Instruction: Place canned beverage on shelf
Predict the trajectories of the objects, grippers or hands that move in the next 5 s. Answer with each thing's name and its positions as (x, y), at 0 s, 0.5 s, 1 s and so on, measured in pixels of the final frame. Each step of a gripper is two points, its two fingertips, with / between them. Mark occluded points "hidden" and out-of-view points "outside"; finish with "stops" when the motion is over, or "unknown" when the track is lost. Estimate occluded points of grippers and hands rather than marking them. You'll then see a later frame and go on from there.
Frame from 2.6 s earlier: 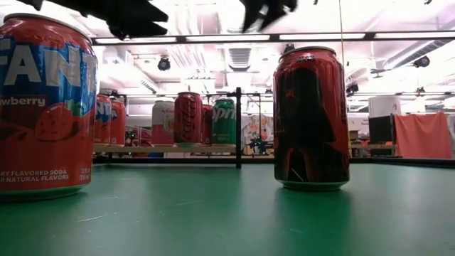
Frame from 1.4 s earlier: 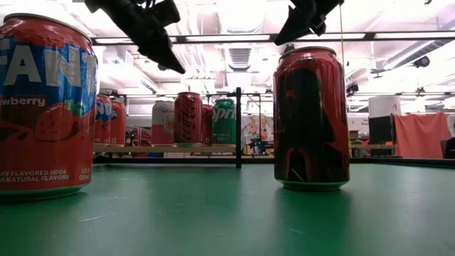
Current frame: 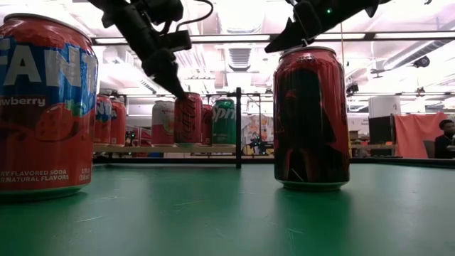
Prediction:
red Coca-Cola can: (188, 119) (188, 119) (189, 119) (193, 120) (195, 120) (195, 120) stops
robot's left gripper: (185, 100)/(185, 100) (177, 98)/(177, 98) (179, 98)/(179, 98) (181, 97)/(181, 97) (182, 101)/(182, 101) (190, 113)/(190, 113) (191, 109)/(191, 109) (195, 106)/(195, 106) (192, 107)/(192, 107) (192, 107)/(192, 107) (200, 103)/(200, 103)

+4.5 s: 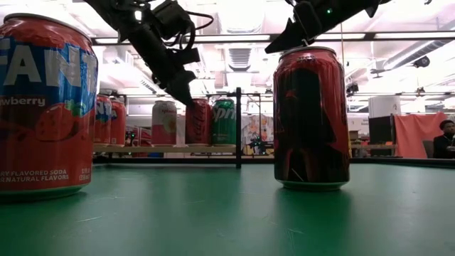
robot's left gripper: (192, 107)/(192, 107) (200, 103)/(200, 103) (207, 72)/(207, 72) (203, 92)/(203, 92) (201, 97)/(201, 97) (202, 95)/(202, 95) (187, 72)/(187, 72) (180, 92)/(180, 92) (194, 91)/(194, 91) (198, 105)/(198, 105) (200, 111)/(200, 111)
robot's right gripper: (264, 52)/(264, 52) (264, 52)/(264, 52) (264, 52)/(264, 52) (264, 52)/(264, 52) (264, 52)/(264, 52) (264, 52)/(264, 52) (262, 48)/(262, 48) (268, 66)/(268, 66) stops

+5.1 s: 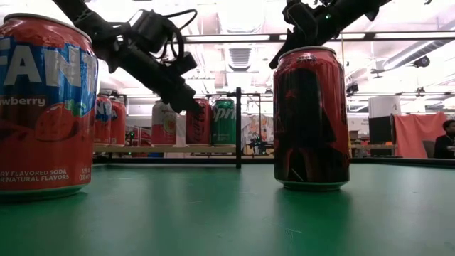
robot's left gripper: (200, 111)/(200, 111) (202, 107)/(202, 107) (187, 106)/(187, 106) (190, 105)/(190, 105) (190, 102)/(190, 102) (191, 100)/(191, 100) (193, 97)/(193, 97) (190, 86)/(190, 86) (187, 103)/(187, 103) stops
robot's right gripper: (269, 67)/(269, 67) (268, 67)/(268, 67) (268, 67)/(268, 67) (267, 64)/(267, 64) (267, 64)/(267, 64) (267, 64)/(267, 64) (267, 64)/(267, 64) (267, 64)/(267, 65) (267, 66)/(267, 66) (270, 76)/(270, 76) (270, 76)/(270, 76)

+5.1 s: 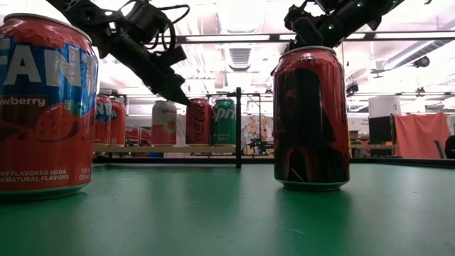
robot's left gripper: (188, 103)/(188, 103) (194, 93)/(194, 93) (183, 44)/(183, 44) (154, 20)/(154, 20) (151, 27)/(151, 27) (150, 27)/(150, 27) (151, 29)/(151, 28) (152, 29)/(152, 29) (152, 29)/(152, 29) (152, 30)/(152, 30) (166, 27)/(166, 27)
robot's right gripper: (270, 76)/(270, 76) (270, 75)/(270, 76) (262, 56)/(262, 56) (278, 69)/(278, 69) (308, 100)/(308, 100) (306, 104)/(309, 105) (300, 110)/(318, 111) (295, 118)/(316, 118) (297, 131)/(313, 129) (298, 98)/(313, 99) (281, 28)/(294, 35)

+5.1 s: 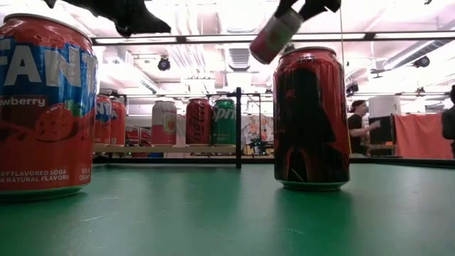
pink and white Spindrift can: (276, 36) (259, 36) (243, 37) (226, 38) (214, 28) (209, 32) (190, 53) (182, 49) (178, 38) (175, 30) (174, 30)
robot's left gripper: (171, 30)/(171, 30) (178, 45)/(178, 45) (198, 30)/(201, 29) (205, 36)/(216, 44) (205, 30)/(217, 40) (204, 36)/(215, 43) (185, 64)/(197, 68) (173, 71)/(185, 67) (176, 52)/(187, 42) (176, 45)/(186, 33) (176, 45)/(186, 33)
robot's right gripper: (276, 20)/(289, 28) (247, 28)/(260, 36) (229, 16)/(242, 29) (229, 15)/(242, 28) (216, 3)/(230, 21) outside/(231, 22) outside outside/(259, 7) outside/(234, 18) (185, 2)/(201, 21) (164, 4)/(183, 23)

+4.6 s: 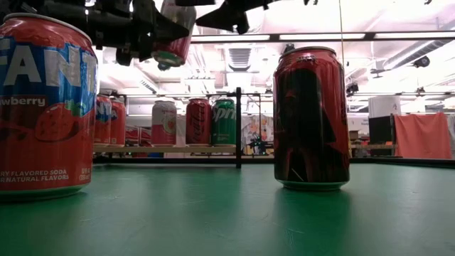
pink and white Spindrift can: (174, 30) (174, 30) (175, 32) (190, 16) (183, 26) (168, 44) (161, 63) (158, 82) (155, 101) (154, 109) (155, 109)
robot's left gripper: (176, 45)/(186, 33) (176, 45)/(186, 34) (176, 46)/(187, 32) (166, 23)/(176, 7) outside outside outside outside stops
robot's right gripper: (178, 4)/(195, 23) (165, 6)/(182, 23) (168, 12)/(182, 26) outside/(196, 6) (186, 1)/(199, 17) (165, 20)/(181, 35) (141, 40)/(159, 52) (127, 67)/(147, 75) (139, 90)/(159, 96) (147, 94)/(168, 99) (149, 96)/(170, 102)

